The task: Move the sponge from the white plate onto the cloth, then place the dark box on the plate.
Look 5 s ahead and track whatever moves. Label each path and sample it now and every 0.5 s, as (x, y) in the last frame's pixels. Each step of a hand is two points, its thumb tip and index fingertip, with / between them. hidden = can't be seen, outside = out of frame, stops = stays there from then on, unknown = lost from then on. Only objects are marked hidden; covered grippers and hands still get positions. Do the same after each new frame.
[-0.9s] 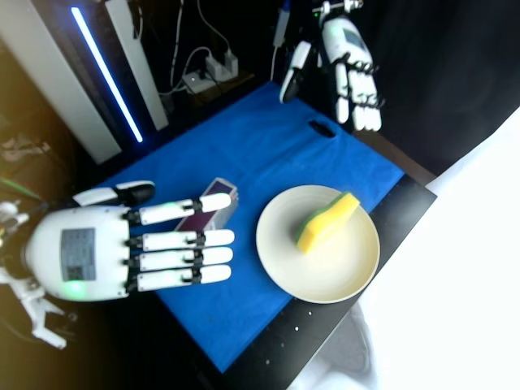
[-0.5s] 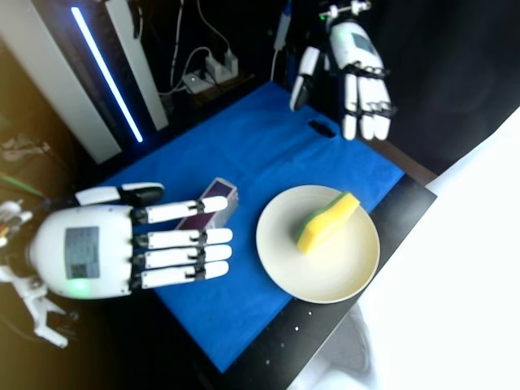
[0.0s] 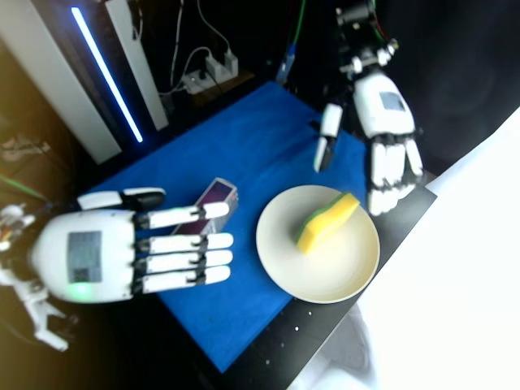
yellow and green sponge: (327, 222) (327, 222) (327, 215) (320, 182) (304, 145) (286, 138) (272, 132) stops
dark purple box: (205, 214) (205, 214) (205, 214) (205, 214) (205, 214) (205, 214) (205, 214) (204, 214) (208, 214) (250, 214) (292, 214)
left robot hand: (163, 197)/(228, 208) (165, 195)/(229, 206) (166, 193)/(230, 208) (168, 191)/(231, 212) (168, 189)/(232, 210) (164, 188)/(230, 206) (162, 190)/(229, 207) (166, 206)/(224, 228) (182, 224)/(222, 236) (227, 220)/(268, 232) (272, 215)/(314, 227)
right robot hand: (318, 170)/(375, 213) (314, 186)/(367, 231) (313, 193)/(352, 227) (313, 163)/(333, 180) (300, 122)/(319, 143) (279, 117)/(302, 148) (259, 109)/(290, 144) (246, 88)/(293, 118) (249, 89)/(303, 118) (247, 88)/(301, 116) (246, 87)/(299, 115)

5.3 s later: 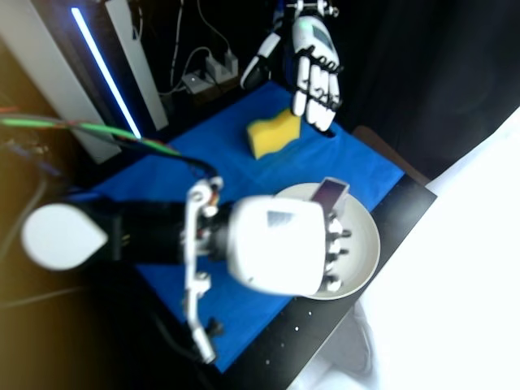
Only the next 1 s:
dark purple box: (318, 214) hidden (310, 228)
left robot hand: (299, 213)/(341, 224) (290, 186)/(380, 192) (194, 171)/(275, 176)
right robot hand: (245, 87)/(297, 115) (244, 88)/(296, 114) (244, 81)/(303, 99)

